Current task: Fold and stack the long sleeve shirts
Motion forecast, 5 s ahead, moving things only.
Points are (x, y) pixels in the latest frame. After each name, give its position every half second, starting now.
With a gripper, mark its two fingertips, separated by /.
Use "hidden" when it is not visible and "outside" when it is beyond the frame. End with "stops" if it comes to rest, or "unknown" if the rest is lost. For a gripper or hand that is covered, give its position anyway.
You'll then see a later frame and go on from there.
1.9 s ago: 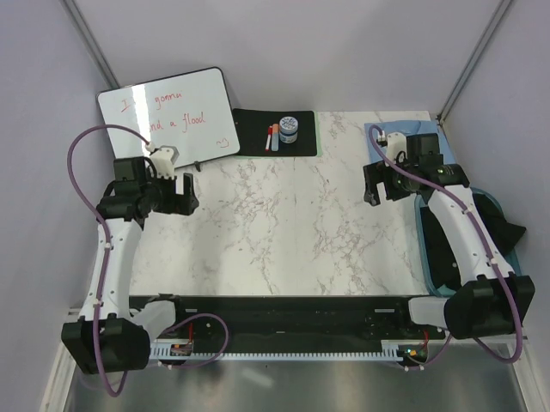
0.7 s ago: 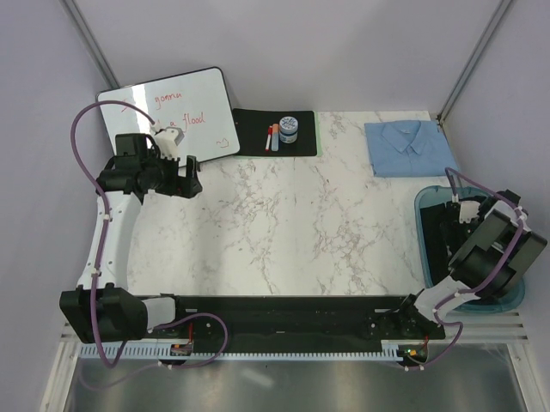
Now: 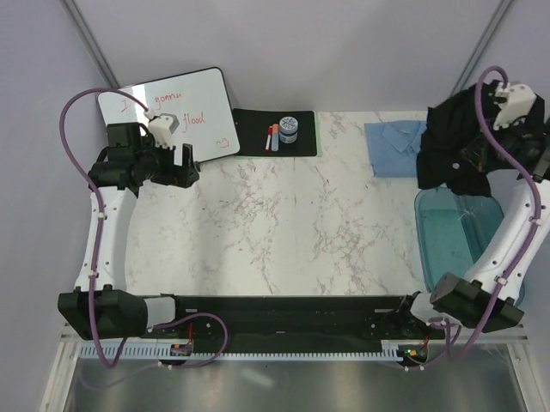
black long sleeve shirt: (468, 142) (281, 227) (279, 227) (279, 227) (280, 228) (280, 228) (259, 224) (259, 229) (261, 233) (245, 233) (136, 115)
robot's left gripper: (171, 170)/(198, 176) (180, 171)/(205, 180) (262, 216)/(268, 244) (274, 208)/(279, 223) (213, 185)/(219, 192) (268, 216)/(274, 232) (190, 192)/(191, 192) (162, 215)/(181, 220) (180, 210)/(200, 211) (175, 182)/(175, 182) (161, 76)/(161, 76)
robot's right gripper: (465, 151)/(465, 151) (345, 217)/(361, 198) (341, 234)/(354, 227) (331, 227)/(340, 224) (335, 231)/(335, 231) (339, 234)/(339, 234) (345, 234)/(345, 234) (354, 233)/(354, 233) (345, 245)/(345, 245) (314, 256)/(325, 240) (325, 212)/(343, 201)

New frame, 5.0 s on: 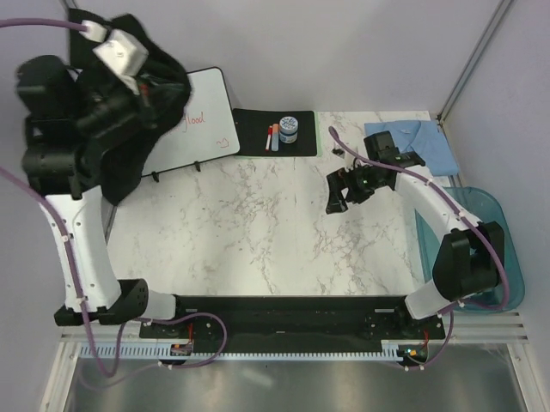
black long sleeve shirt: (125, 103) (203, 181) (219, 197) (219, 196) (221, 189) (234, 199) (249, 210) (266, 213) (275, 194) (290, 178) (296, 188)
robot's left gripper: (181, 82)/(181, 82) (249, 168)/(267, 186) (203, 229)/(219, 245) (205, 258)/(207, 260) (187, 117)/(198, 124) (161, 191)/(177, 197) (177, 222)/(189, 233) (185, 265)/(193, 278) (174, 195)/(174, 195) (177, 200)/(183, 206) (193, 221)/(199, 230)
robot's right gripper: (327, 211)/(345, 201) (351, 209)/(370, 201) (321, 207)/(332, 200) (306, 206)/(314, 200) (291, 215)/(298, 203) (266, 222)/(267, 220) (315, 217)/(315, 217) (326, 216)/(326, 216) (325, 161)/(325, 161) (341, 197)/(341, 197) (352, 226)/(352, 226)

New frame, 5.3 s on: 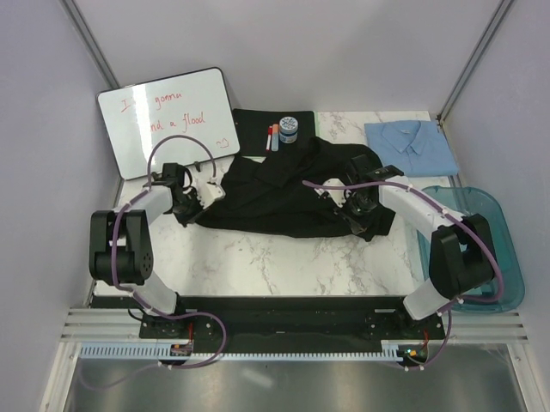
black long sleeve shirt: (299, 193) (292, 184) (299, 195) (306, 206) (311, 214) (311, 215) (311, 215) (311, 216) (309, 216) (300, 218) (294, 223)
robot's left gripper: (193, 221)/(193, 221) (166, 152)/(166, 152) (178, 190)/(178, 190) (209, 244)/(213, 273) (224, 196)/(234, 207) (222, 207)/(233, 220) (218, 205)/(228, 217) (224, 205)/(234, 218) (226, 198)/(226, 198) (190, 129)/(190, 129) (193, 180)/(193, 180)
robot's right gripper: (355, 231)/(355, 231) (347, 196)/(347, 196) (355, 227)/(355, 227) (361, 257)/(365, 244) (359, 236)/(365, 229) (332, 269)/(338, 249) (318, 260)/(318, 260) (319, 260)/(319, 260) (326, 266)/(326, 266) (329, 279)/(329, 279) (313, 258)/(312, 245)

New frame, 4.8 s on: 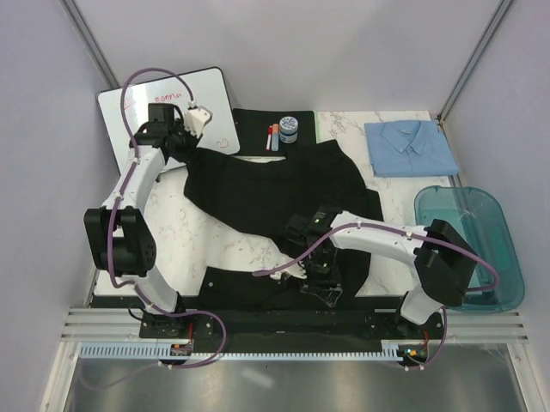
black long sleeve shirt: (293, 221) (296, 226) (296, 226) (297, 237) (297, 239) (297, 239) (297, 240) (293, 250) (291, 256) stops
robot's left gripper: (191, 154)/(191, 154) (195, 192)/(195, 192) (194, 195)/(194, 195) (188, 200)/(188, 200) (190, 200)/(190, 200) stops
robot's right gripper: (330, 305)/(327, 296) (321, 175)/(328, 168) (327, 194)/(331, 192) (320, 239)/(322, 236) (331, 150)/(346, 145) (326, 164)/(338, 161) (331, 171)/(331, 171) (345, 275)/(346, 257) (311, 227)/(322, 218) (303, 184)/(303, 184) (294, 301)/(291, 293)

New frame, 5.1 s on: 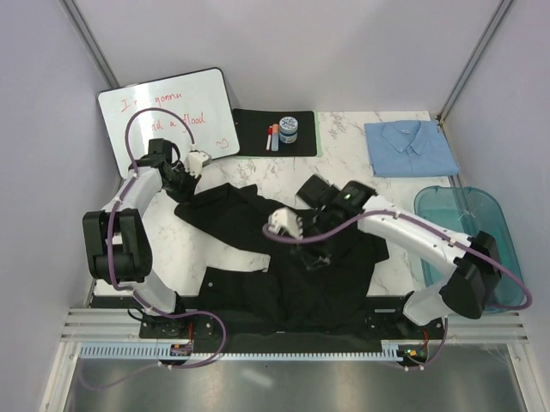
black long sleeve shirt: (289, 258) (289, 258) (289, 258) (288, 258) (288, 256) (296, 233) (312, 189) (311, 221) (286, 242) (268, 239) (270, 235)
robot's left gripper: (193, 201)/(193, 201) (194, 199)/(194, 199) (194, 199)/(194, 199) (195, 199)/(195, 199) (194, 200)/(194, 200) (177, 162)/(177, 162) (151, 138)/(151, 138) (64, 177)/(64, 177) (132, 133)/(132, 133) (180, 165)/(181, 166) (175, 168)/(193, 179)
robot's right gripper: (308, 270)/(307, 256) (347, 265)/(349, 244) (332, 280)/(332, 253) (330, 271)/(330, 245) (325, 244)/(325, 244) (358, 158)/(358, 158) (410, 95)/(410, 95) outside (415, 115)/(415, 115) (355, 153)/(361, 148) (358, 174)/(378, 160)

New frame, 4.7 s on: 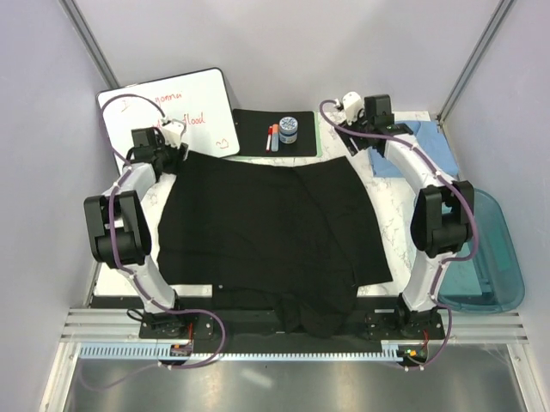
robot's left gripper: (171, 159)/(185, 164) (181, 184)/(199, 198) (183, 191)/(201, 205) (183, 192)/(202, 206) (185, 193)/(202, 207) (186, 187)/(204, 199) (187, 187)/(205, 198) (194, 201)/(208, 215) (237, 282)/(230, 296) (242, 291)/(228, 310) (241, 295)/(241, 295)
robot's right gripper: (349, 145)/(365, 132) (367, 229)/(385, 216) (380, 264)/(392, 250) (384, 278)/(390, 263) (373, 233)/(373, 233) (307, 91)/(307, 91) (326, 117)/(326, 117) (318, 156)/(337, 139) (316, 241)/(322, 234) stops

